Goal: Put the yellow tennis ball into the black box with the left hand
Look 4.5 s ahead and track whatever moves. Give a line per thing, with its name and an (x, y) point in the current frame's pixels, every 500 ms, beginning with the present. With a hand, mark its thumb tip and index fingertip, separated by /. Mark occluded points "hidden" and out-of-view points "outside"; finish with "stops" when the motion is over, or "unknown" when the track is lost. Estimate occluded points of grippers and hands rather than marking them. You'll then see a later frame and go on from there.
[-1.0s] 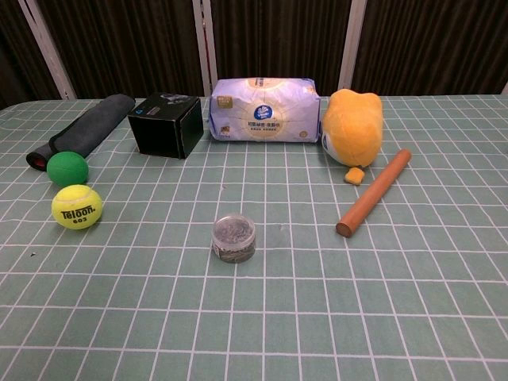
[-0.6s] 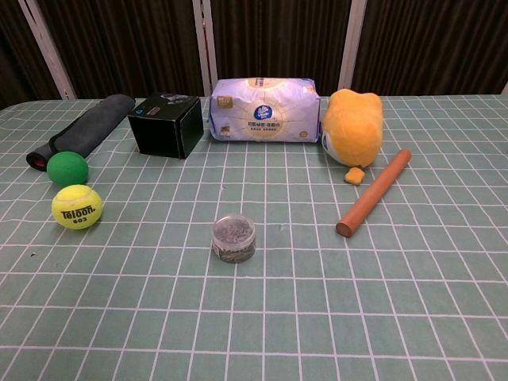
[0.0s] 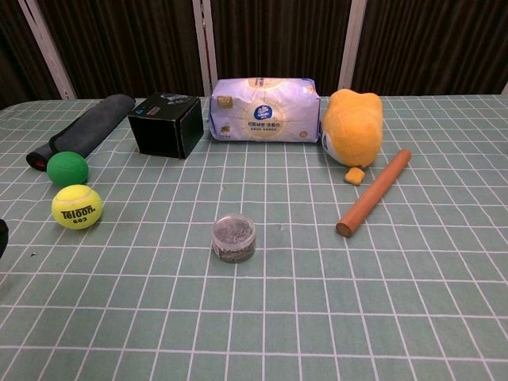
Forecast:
yellow tennis ball: (77, 207) (77, 207) (77, 207) (85, 202) (103, 191) (123, 177) (141, 165) (158, 152) (161, 141) (171, 130)
left robot hand: (0, 282)/(0, 259) (46, 279)/(65, 265) (60, 265)/(81, 250) (65, 255)/(90, 235) (83, 243)/(113, 218) (102, 227)/(133, 197) (118, 214)/(148, 183) (131, 201)/(160, 162) (133, 186)/(160, 144) (133, 175)/(160, 131)

